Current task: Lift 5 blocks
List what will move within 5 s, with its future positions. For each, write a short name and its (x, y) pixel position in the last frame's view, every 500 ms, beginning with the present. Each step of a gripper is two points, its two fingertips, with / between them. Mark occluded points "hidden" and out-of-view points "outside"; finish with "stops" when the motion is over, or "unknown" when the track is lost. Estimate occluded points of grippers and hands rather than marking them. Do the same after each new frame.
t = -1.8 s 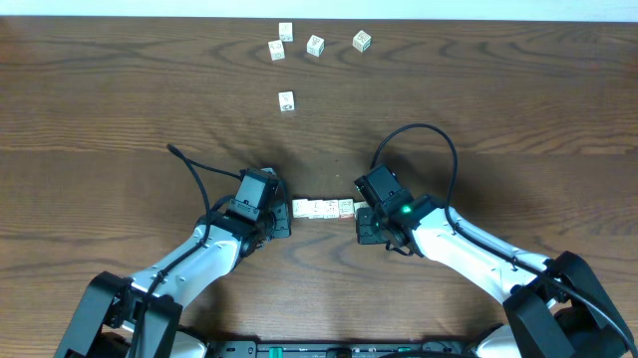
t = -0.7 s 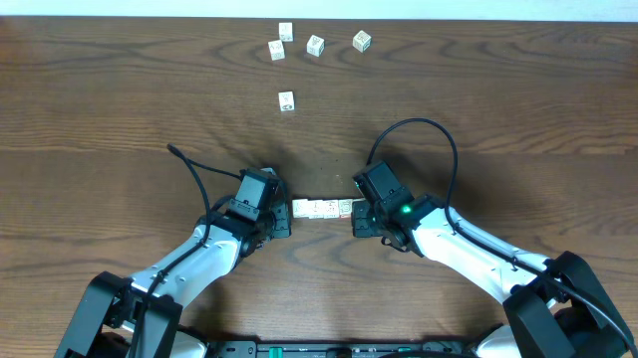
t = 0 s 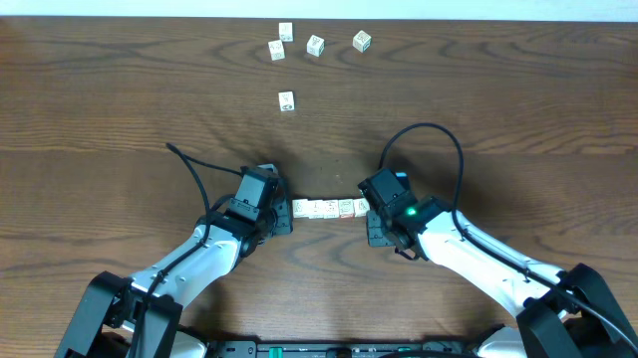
robot's left gripper: (283, 213)/(284, 213) (286, 206)/(287, 206) (289, 207)/(290, 207) (284, 202)/(286, 202) (286, 180)/(287, 179) (287, 180)/(289, 180) (293, 191)/(294, 191) (292, 195)/(293, 194) (294, 189)/(295, 189) (295, 192)/(296, 191) (294, 195)/(295, 194)
robot's right gripper: (387, 227)/(387, 227) (391, 194)/(391, 194) (386, 194)/(386, 194) (383, 199)/(383, 199) stops

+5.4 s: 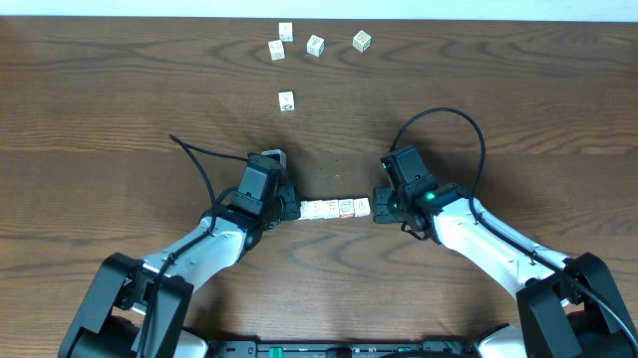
robot's left gripper: (294, 196)/(295, 196) (295, 191)/(296, 191) (276, 200)/(278, 200) (278, 204)/(279, 204) (281, 206)/(283, 206) (286, 209)/(288, 209) (290, 210)/(291, 210) stops
robot's right gripper: (385, 203)/(385, 203) (385, 203)/(385, 203) (386, 206)/(386, 206) (373, 203)/(373, 203) (366, 204)/(366, 204) (365, 204)/(365, 204) (365, 204)/(365, 204) (367, 206)/(367, 206) (376, 207)/(376, 207) (382, 209)/(382, 209) (378, 216)/(378, 216)

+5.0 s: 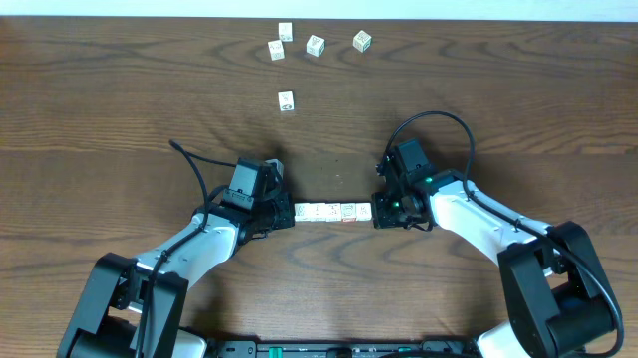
white picture block: (302, 212) (302, 212) (302, 212) (302, 212) (302, 212) (301, 212) (300, 210) (299, 209) (296, 206) (296, 203) (294, 201)
white picture block: (317, 212) (317, 212) (317, 212) (317, 212) (317, 211) (317, 211) (315, 209) (314, 208) (311, 205) stops
white picture block: (333, 212) (333, 212) (333, 212) (332, 212) (332, 211) (332, 211) (331, 209) (329, 208) (327, 205) (327, 202) (325, 200)
white block with red side: (348, 212) (348, 212) (348, 212) (347, 212) (347, 211) (347, 211) (346, 209) (344, 207) (342, 204) (342, 203) (340, 200)
white picture block: (363, 212) (363, 212) (363, 212) (362, 212) (362, 211) (362, 210) (360, 208) (359, 206) (356, 203) (357, 203) (355, 198)
robot's right gripper: (378, 216)/(378, 216) (378, 213)/(378, 213) (371, 209)/(371, 209) (373, 209)/(373, 209) (370, 210)/(370, 210) (370, 208)/(370, 208) (369, 207)/(369, 207) (366, 204)/(366, 204) (361, 201)/(361, 201) stops

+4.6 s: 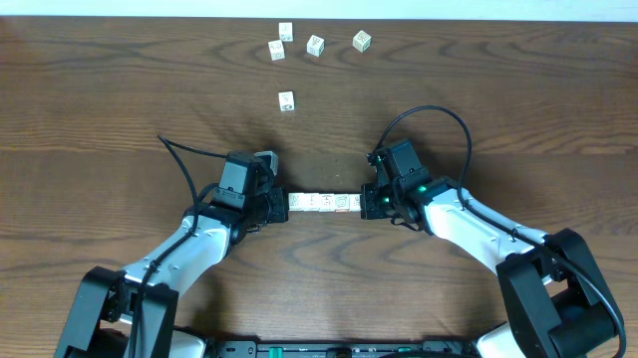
white picture block: (296, 202) (294, 201) (293, 201) (294, 196) (294, 195) (294, 195) (293, 191) (292, 187) (291, 183) (293, 175) (294, 173)
white picture block: (312, 202) (309, 200) (308, 200) (310, 196) (310, 194) (310, 194) (309, 191) (308, 187) (307, 183) (309, 177) (310, 176)
white picture block: (327, 202) (324, 199) (324, 199) (325, 196) (325, 194) (325, 194) (325, 191) (324, 187) (324, 184) stops
white block with red side: (342, 203) (339, 199) (339, 198) (341, 196) (341, 194) (341, 194) (341, 191) (340, 188) stops
white picture block: (357, 203) (354, 197) (354, 196) (355, 195) (356, 193) (356, 193) (356, 190) stops
robot's left gripper: (289, 201)/(291, 200) (288, 200)/(289, 200) (288, 200)/(289, 200) (288, 194)/(289, 194) (288, 193)/(289, 193) (288, 193)/(289, 193) (288, 194)/(289, 194) (288, 191)/(289, 191) (287, 184)/(288, 184) (286, 170)/(288, 170) (286, 170)/(288, 170)
robot's right gripper: (362, 201)/(362, 201) (360, 195)/(360, 195) (360, 194)/(360, 194) (361, 194)/(361, 194) (362, 192)/(362, 192) (362, 191)/(362, 191) (360, 182)/(360, 182) stops

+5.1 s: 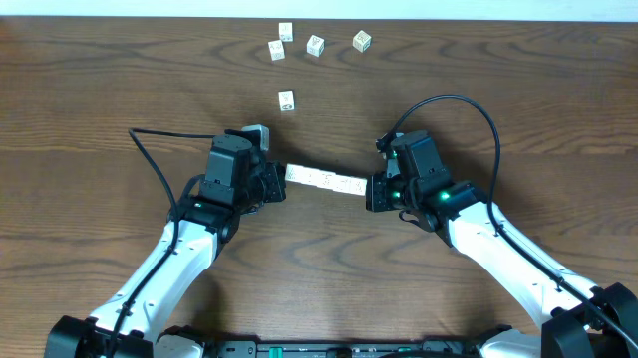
white picture block: (358, 187) (358, 183) (356, 176) stops
robot's right gripper: (363, 185)/(363, 185) (363, 181)/(363, 181) (362, 173)/(362, 173) stops

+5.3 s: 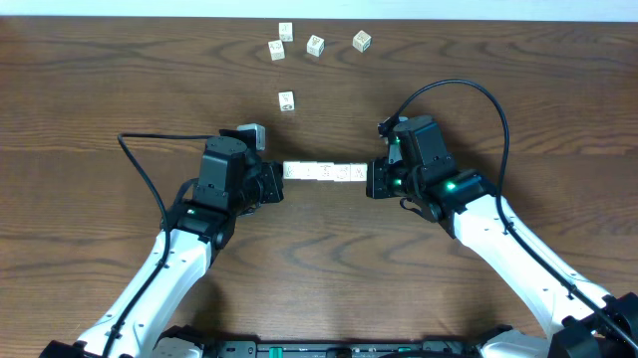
white picture block: (291, 170) (292, 171) (293, 173) (293, 174) (293, 174) (293, 175) (292, 178) (291, 180) (292, 183) stops
white picture block: (308, 170) (309, 170) (310, 172) (310, 173) (310, 173) (310, 174) (309, 177) (308, 179) (308, 182) stops
robot's left gripper: (284, 167)/(286, 167) (285, 168)/(286, 168) (286, 171)/(287, 171) (287, 172)/(288, 172) (287, 172)/(288, 172) (286, 172)/(288, 172) (286, 174)/(287, 174) (286, 179)/(287, 178) (287, 183)/(289, 183) stops

